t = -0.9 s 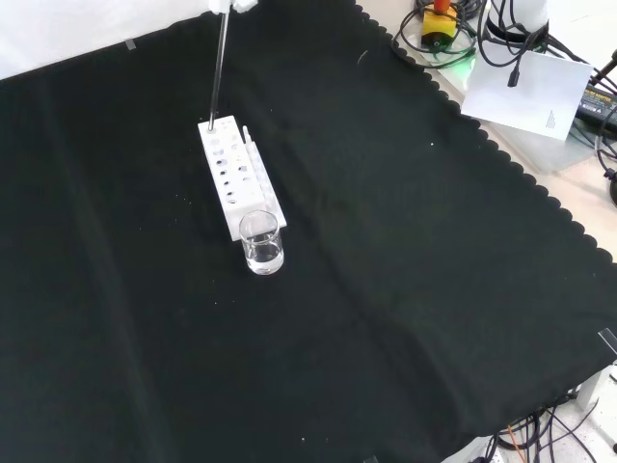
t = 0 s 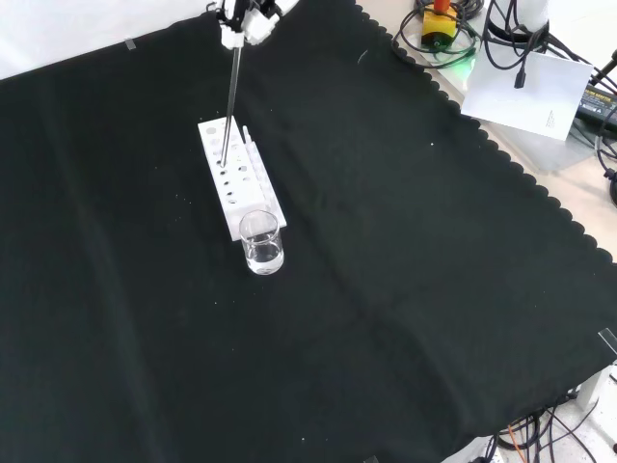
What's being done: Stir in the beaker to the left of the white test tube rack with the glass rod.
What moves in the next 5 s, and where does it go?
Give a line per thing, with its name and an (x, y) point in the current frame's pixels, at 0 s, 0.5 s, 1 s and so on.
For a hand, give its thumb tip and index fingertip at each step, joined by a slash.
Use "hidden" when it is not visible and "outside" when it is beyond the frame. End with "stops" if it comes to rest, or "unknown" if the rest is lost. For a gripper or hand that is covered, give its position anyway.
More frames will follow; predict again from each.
glass rod: (231, 98) (250, 137) (265, 164) (266, 174) (256, 188) (247, 202) (259, 200) (265, 198) (255, 202) (248, 194) (256, 194)
white five-fingered robot hand: (247, 37)/(235, 41) (262, 77)/(251, 84) (275, 105)/(265, 114) (275, 118)/(265, 127) (263, 135)/(253, 144) (251, 151)/(241, 161) (262, 150)/(252, 160) (269, 148)/(259, 157) (259, 154)/(249, 163) (252, 143)/(242, 153) (261, 142)/(251, 152)

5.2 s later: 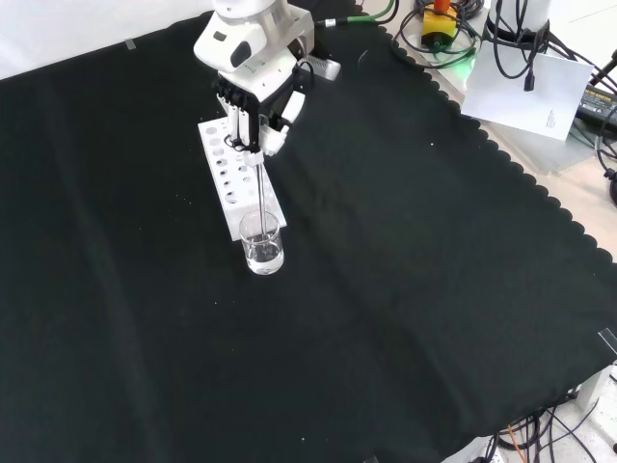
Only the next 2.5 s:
glass rod: (261, 199) (247, 209) (242, 194) (250, 171) (252, 206) (268, 199)
white five-fingered robot hand: (266, 149)/(256, 158) (249, 164)/(239, 174) (240, 143)/(230, 152) (253, 116)/(243, 125) (255, 160)/(246, 170) (277, 148)/(268, 157)

